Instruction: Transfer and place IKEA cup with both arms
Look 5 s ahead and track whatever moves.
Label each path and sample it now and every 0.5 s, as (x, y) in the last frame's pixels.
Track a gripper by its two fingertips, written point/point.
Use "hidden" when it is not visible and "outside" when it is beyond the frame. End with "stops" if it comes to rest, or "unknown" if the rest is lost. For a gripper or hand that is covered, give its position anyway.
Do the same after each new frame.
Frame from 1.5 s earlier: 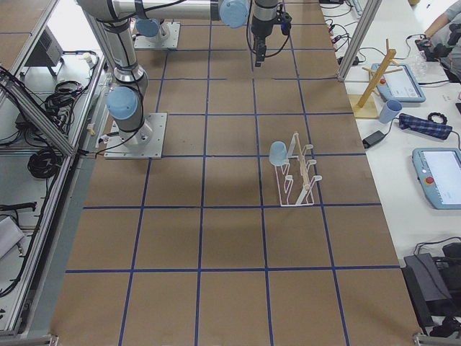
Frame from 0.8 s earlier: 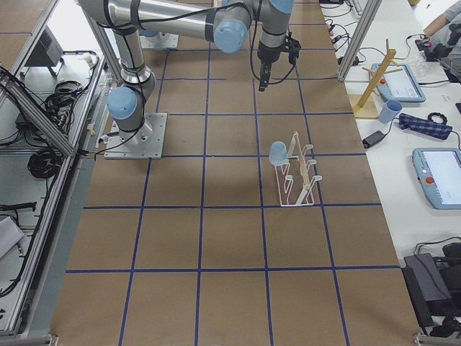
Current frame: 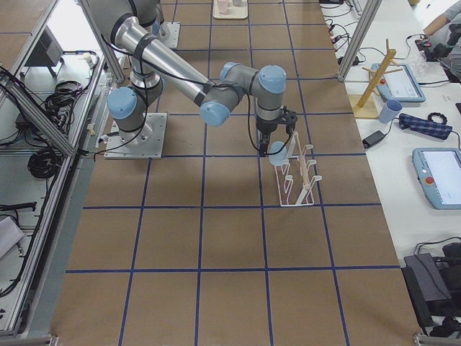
light blue cup: (279, 154) (279, 154) (279, 154) (279, 153) (279, 153) (283, 143) (286, 127) (282, 82) (279, 57) hidden hidden
robot's left gripper: outside outside outside (238, 1)/(241, 2) (242, 5)/outside (244, 11)/outside (244, 8)/outside (241, 10)/outside (241, 8)/outside (241, 7)/outside (245, 6)/outside
robot's right gripper: (265, 139)/(263, 156) (270, 142)/(267, 160) (275, 143)/(273, 161) (278, 144)/(276, 162) (279, 146)/(277, 159) (287, 138)/(287, 151) (285, 120)/(284, 134) (280, 75)/(280, 90) (272, 30)/(276, 46) (259, 18)/(266, 33) (242, 4)/(251, 17)

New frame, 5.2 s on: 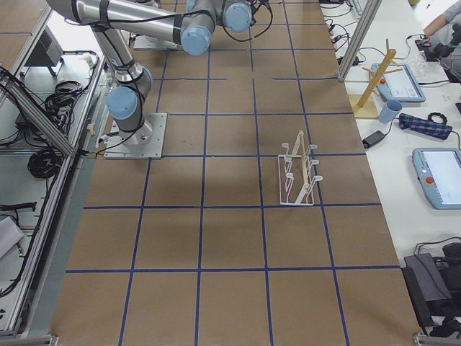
robot's left gripper: (246, 6)/outside (245, 1)/outside outside (236, 1)/outside outside outside outside (253, 11)/(253, 11) (253, 15)/(253, 15) (243, 7)/(243, 7) outside
robot's right gripper: outside/(248, 13) outside/(244, 8) outside/(245, 8) outside/(245, 9) outside/(247, 11) (235, 2)/(249, 20) (234, 24)/(246, 42) (233, 55)/(244, 72) (244, 63)/(247, 80) (249, 51)/(249, 66) (251, 53)/(251, 66)

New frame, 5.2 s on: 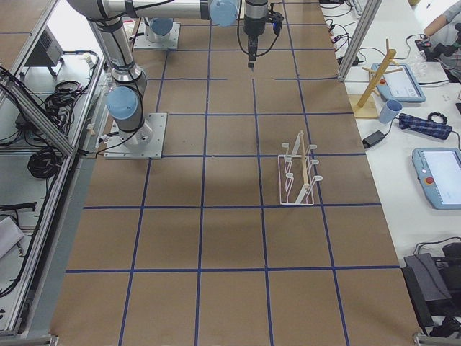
robot's left gripper: outside outside (240, 2)/(239, 3) (239, 6)/(239, 6) (240, 9)/(239, 9) (241, 4)/(239, 9) outside outside outside outside outside

